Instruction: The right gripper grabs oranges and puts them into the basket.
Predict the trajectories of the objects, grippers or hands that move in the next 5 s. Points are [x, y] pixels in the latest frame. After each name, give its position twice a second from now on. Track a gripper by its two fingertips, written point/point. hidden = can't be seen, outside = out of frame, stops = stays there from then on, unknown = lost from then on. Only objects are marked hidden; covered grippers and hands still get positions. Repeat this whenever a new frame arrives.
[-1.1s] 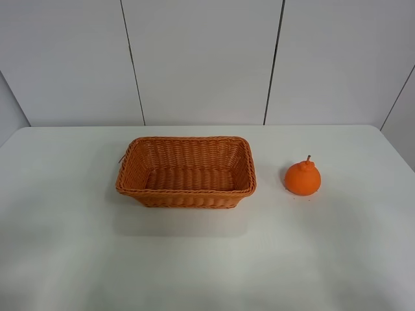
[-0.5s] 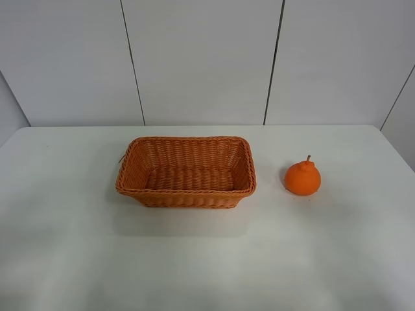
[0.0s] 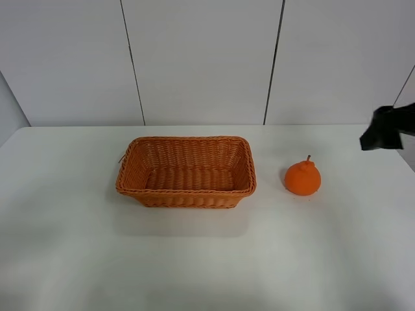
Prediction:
orange with stem: [303, 178] [303, 178] [303, 178] [304, 177] [302, 158] [280, 111] [205, 148] [187, 168] [185, 170] stops
black robot gripper: [364, 150]/[401, 148] [311, 145]/[355, 142] [289, 165]/[327, 160] [286, 182]/[321, 176] [295, 158]/[315, 151] [271, 111]/[293, 102] [198, 148]/[214, 139] [173, 164]/[201, 149] [216, 134]/[250, 124] [268, 105]/[306, 100] [305, 115]/[348, 112]

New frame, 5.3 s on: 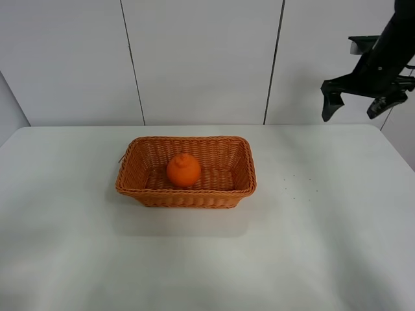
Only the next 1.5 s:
black robot gripper: [326, 121]/[372, 119] [387, 220]/[413, 216] outside outside

